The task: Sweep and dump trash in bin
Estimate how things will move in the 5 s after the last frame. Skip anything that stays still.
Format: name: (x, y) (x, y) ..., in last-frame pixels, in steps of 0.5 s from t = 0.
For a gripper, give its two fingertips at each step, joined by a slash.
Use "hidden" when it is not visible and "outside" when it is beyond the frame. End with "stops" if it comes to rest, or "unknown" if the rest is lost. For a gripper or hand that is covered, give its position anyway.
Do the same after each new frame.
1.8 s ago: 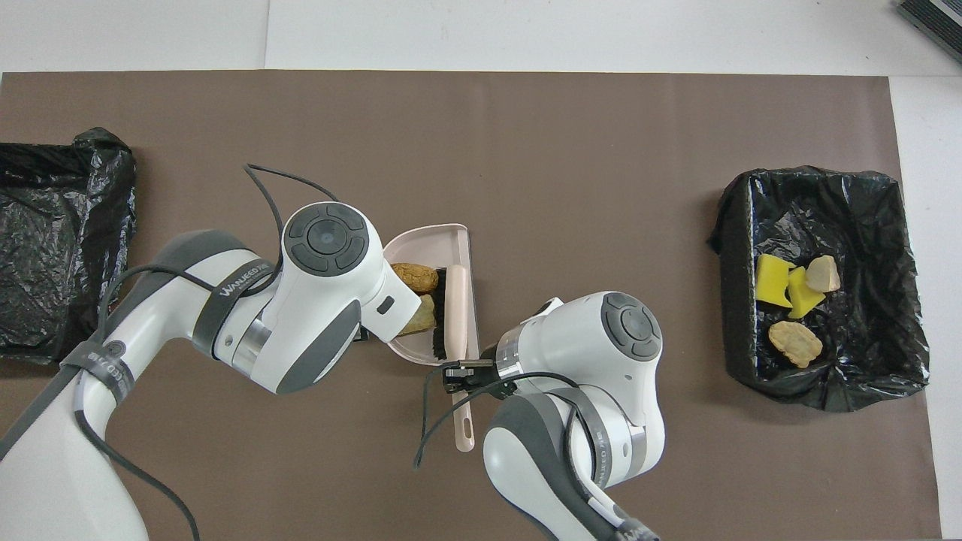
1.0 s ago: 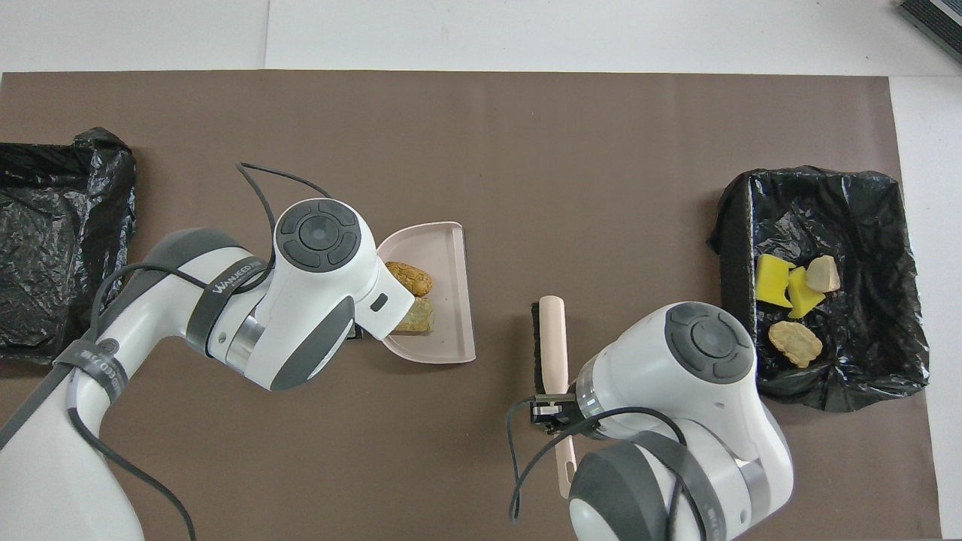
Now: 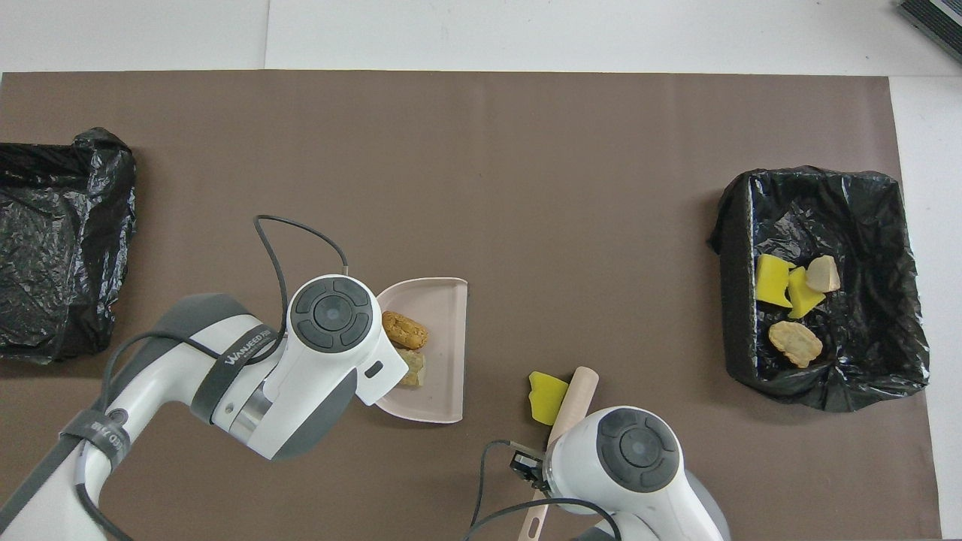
beige hand brush: (558, 452) (508, 427) (465, 411) (464, 411) (463, 404) (439, 390) (449, 371) (469, 363) (468, 347) (440, 322) (426, 297)
golden brown nugget: (401, 329) (401, 330) (394, 330) (380, 327) stops
pale tan food chunk: (403, 367) (402, 368) (396, 371) (385, 372) stops
yellow sponge piece: (549, 397) (490, 372) (435, 361) (428, 366) (424, 360) (402, 343) (410, 331) (425, 328) (424, 314) (406, 298) (401, 290)
robot's left gripper: (341, 354)/(343, 334) (340, 355)/(341, 335) (333, 355)/(335, 336) (323, 352)/(325, 332) stops
robot's right gripper: (557, 491)/(542, 483) (503, 444)/(489, 441) (460, 448)/(445, 448) (490, 443)/(475, 446) (479, 440)/(463, 442) (448, 421)/(432, 423) (470, 399)/(456, 403) (499, 386)/(486, 393) (480, 375)/(465, 379) (433, 342)/(417, 344) (440, 340)/(423, 340)

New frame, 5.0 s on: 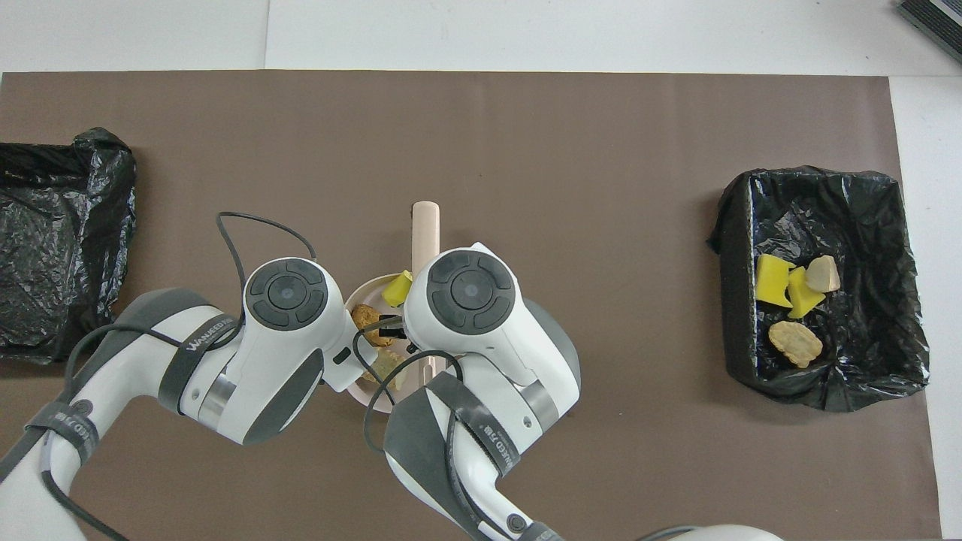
pale pink dustpan: (382, 344) (381, 344) (376, 342) (376, 338) (376, 337) (376, 337) (369, 335) (317, 317) (202, 295) (69, 263) (3, 228)
beige hand brush: (425, 296) (431, 314) (447, 325) (459, 363) (462, 376) (463, 374) (466, 371) (478, 367) (433, 412) (413, 442) (409, 449)
golden brown nugget: (374, 325) (374, 324) (370, 323) (370, 321) (370, 320) (370, 320) (363, 318) (310, 298) (190, 280) (80, 260) hidden
pale tan food chunk: (382, 368) (382, 368) (379, 367) (381, 363) (382, 362) (380, 361) (373, 359) (315, 344) (203, 328) (96, 310) hidden
yellow sponge piece: (401, 290) hidden hidden (434, 316) (430, 318) (421, 324) (413, 328) (361, 315) (247, 289) (108, 257) (2, 224)
robot's left gripper: (320, 350)/(321, 331) (318, 350)/(319, 330) (317, 349)/(316, 330) (318, 350)/(317, 330) (318, 350)/(317, 330) (318, 350)/(316, 330) (317, 349)/(316, 329) (253, 325)/(255, 304) (98, 318)/(96, 295) outside outside
robot's right gripper: (440, 338)/(423, 338) (433, 359)/(415, 358) (512, 367)/(496, 368) (476, 408)/(461, 411) (485, 407)/(470, 412) (493, 401)/(477, 405) (500, 395)/(483, 399) (506, 402)/(488, 404) (438, 461)/(421, 462) (426, 482)/(410, 484) (417, 494)/(402, 495)

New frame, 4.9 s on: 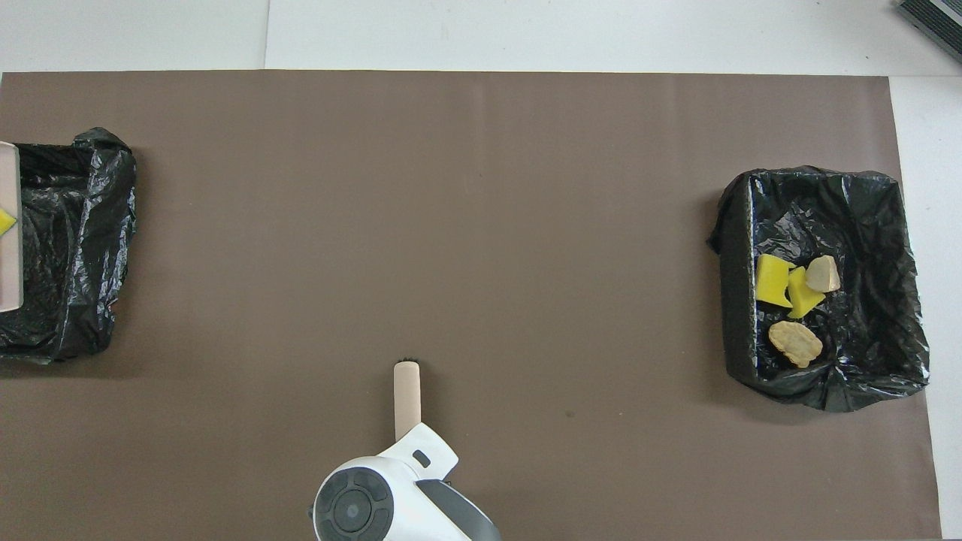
pale pink dustpan: (3, 228) hidden hidden hidden hidden (51, 211) (300, 196) (369, 195) (425, 212) stops
yellow sponge piece: (2, 224) hidden (6, 289) hidden hidden hidden hidden hidden hidden hidden hidden
robot's left gripper: outside outside outside outside outside outside (261, 251)/(243, 239) (397, 256)/(377, 253) (429, 250)/(410, 250) (441, 243)/(407, 244) (392, 220)/(331, 220)
robot's right gripper: (418, 490)/(403, 491) (433, 487)/(392, 488) (505, 388)/(444, 390) (611, 303)/(549, 319) (727, 254)/(657, 263) (812, 243)/(739, 247) (888, 245)/(808, 239) stops

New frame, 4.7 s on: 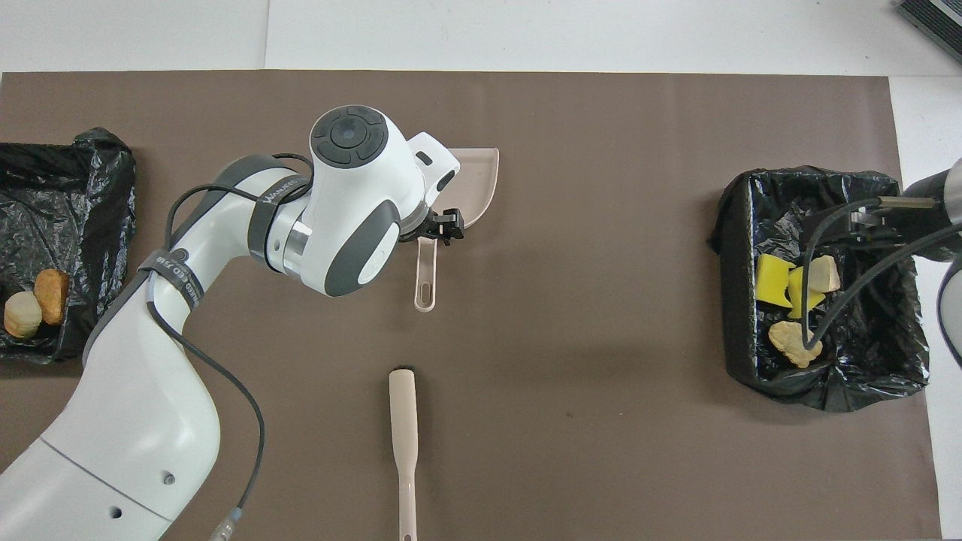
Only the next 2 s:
robot's left gripper: (442, 237)/(393, 239) (344, 219)/(277, 216) (182, 263)/(98, 256) (106, 285)/(13, 271) (106, 277)/(12, 263)

